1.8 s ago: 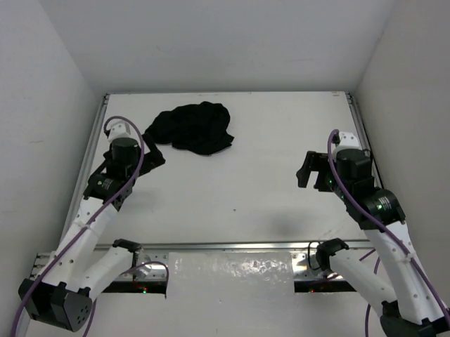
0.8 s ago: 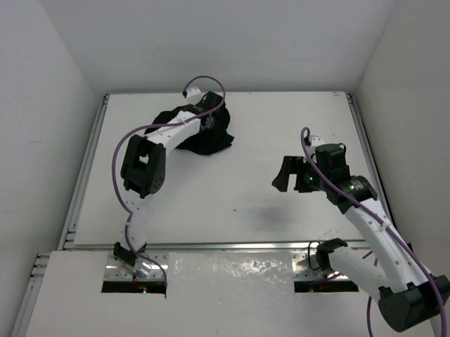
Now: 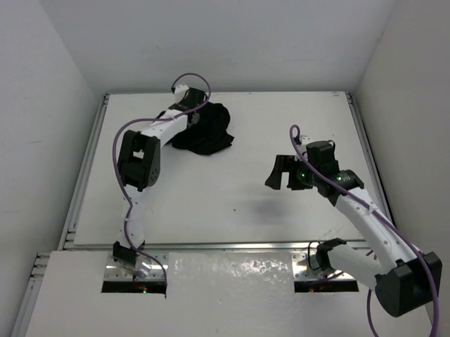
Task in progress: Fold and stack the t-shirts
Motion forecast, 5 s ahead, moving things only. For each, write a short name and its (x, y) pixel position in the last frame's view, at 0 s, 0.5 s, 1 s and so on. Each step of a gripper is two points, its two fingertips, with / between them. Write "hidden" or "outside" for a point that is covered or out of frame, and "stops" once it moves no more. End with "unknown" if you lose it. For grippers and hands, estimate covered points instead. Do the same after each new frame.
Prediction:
black t-shirt: (193, 127) (189, 136) (184, 144) (196, 144) (203, 155) (212, 157) (225, 112) (215, 141) (228, 159) (243, 156) (244, 140)
robot's left gripper: (186, 122)/(186, 122) (155, 122)/(155, 122) (150, 138)/(150, 138) (154, 131)/(154, 131) (123, 110)/(123, 110) (138, 97)/(138, 97) (141, 56)/(141, 56) (68, 78)/(68, 78) (162, 72)/(162, 72) (184, 103)/(198, 92) (178, 138)/(198, 125)
robot's right gripper: (266, 182)/(287, 182) (248, 167)/(268, 167) (224, 140)/(236, 139) (231, 141)/(231, 141) (288, 131)/(288, 131) (301, 103)/(301, 103) (319, 79)/(319, 79) (393, 97)/(393, 97) (319, 98)/(319, 98) (283, 94)/(304, 93) (295, 112)/(319, 116)

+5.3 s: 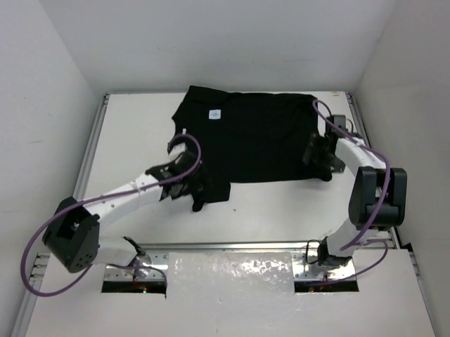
black t-shirt: (244, 140) (244, 140) (243, 138) (229, 148) (229, 150) (229, 150) (229, 150) (229, 149) (232, 140) (220, 133) (219, 129)
robot's left gripper: (186, 191)/(207, 183) (192, 204)/(201, 201) (180, 180)/(180, 180) (161, 171)/(161, 171) (162, 173)/(162, 173) (165, 172)/(165, 172) (165, 164)/(165, 164) (163, 163)/(163, 163) (157, 123)/(157, 123) (155, 97)/(155, 97) (131, 53)/(131, 53)
robot's right gripper: (307, 163)/(329, 170) (308, 164)/(328, 172) (312, 171)/(313, 171) (302, 180)/(312, 184) (280, 206)/(290, 208) (284, 206)/(292, 207) (286, 211)/(294, 211) (288, 206)/(288, 206) (302, 168)/(302, 168) (321, 110)/(321, 110) (367, 70)/(367, 70)

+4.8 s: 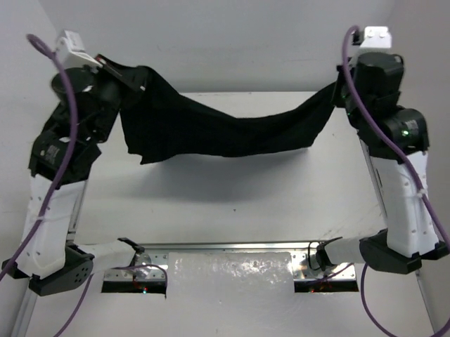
black t-shirt: (214, 126) (225, 133) (234, 132) (228, 136) (217, 154) (224, 169) (228, 164) (228, 156) (228, 155) (228, 165) (228, 167)
robot's left gripper: (143, 69)/(143, 69) (133, 47)/(133, 47) (140, 42)/(140, 42) (107, 57)/(107, 57) (96, 49)/(96, 49) (180, 72)/(180, 72) (196, 94)/(196, 94) (187, 80)/(187, 80) (185, 96)/(185, 96) (178, 121)/(178, 121) (174, 142)/(174, 142)
robot's right gripper: (343, 82)/(343, 82) (375, 76)/(375, 76) (386, 77)/(386, 77) (401, 90)/(401, 90) (391, 85)/(391, 85) (311, 96)/(311, 96) (291, 111)/(291, 111) (296, 98)/(296, 98) (299, 106)/(299, 106) (302, 120)/(302, 120) (305, 135)/(305, 135)

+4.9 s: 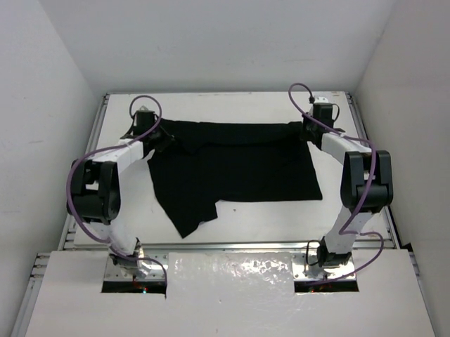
robot's left gripper: (174, 140)/(174, 140) (169, 155)/(175, 148) (149, 128)/(163, 110) (161, 132)/(162, 131) (162, 132)/(162, 132) (157, 132)/(157, 132) (155, 131)/(155, 131) (156, 132)/(156, 132) (159, 132)/(159, 132) (159, 133)/(167, 127) (166, 153)/(177, 145)
robot's right gripper: (304, 133)/(304, 133) (298, 141)/(315, 144) (293, 121)/(311, 125) (298, 131)/(298, 131) (297, 128)/(314, 132) (296, 138)/(314, 145) (299, 148)/(308, 151) (310, 154)/(310, 154) (304, 152)/(320, 158) (286, 129)/(304, 135) (240, 139)/(259, 138)

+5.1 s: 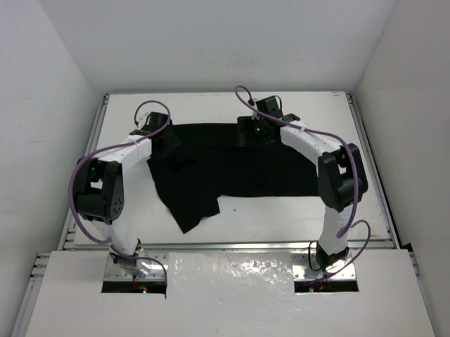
black t-shirt: (229, 165) (229, 165) (229, 165) (227, 167) (226, 168) (225, 168) (224, 168) (223, 169) stops
robot's left gripper: (165, 157)/(176, 148) (169, 169)/(174, 166) (170, 164)/(170, 164) (157, 161)/(157, 161) (156, 167)/(156, 167) (158, 162)/(158, 162) (156, 162)/(156, 162) (158, 161)/(158, 161) (159, 161)/(159, 161) (159, 161)/(159, 161) (157, 156)/(157, 156)
robot's right gripper: (239, 143)/(258, 141) (246, 139)/(265, 138) (246, 140)/(264, 138) (222, 154)/(239, 149) (196, 165)/(203, 163) (193, 160)/(200, 159) (191, 158)/(196, 157) (190, 159)/(194, 159) (184, 165)/(188, 163) (186, 161)/(186, 161) (191, 159)/(191, 159)

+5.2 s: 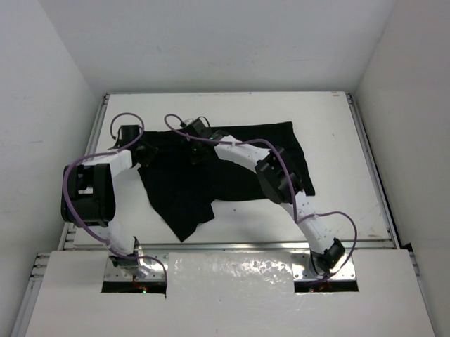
robot's left gripper: (157, 156)/(157, 156) (159, 158)/(159, 158) (164, 168)/(164, 168) (161, 168)/(162, 167) (143, 151)/(152, 136) (147, 144)/(151, 140) (149, 143)/(155, 138) (147, 138)/(150, 135) (151, 146)/(153, 144) (152, 141)/(152, 141) (146, 140)/(146, 140)
robot's right gripper: (191, 160)/(191, 160) (190, 151)/(190, 151) (197, 167)/(197, 167) (200, 170)/(200, 170) (199, 166)/(214, 161) (207, 179)/(220, 172) (206, 180)/(220, 173) stops

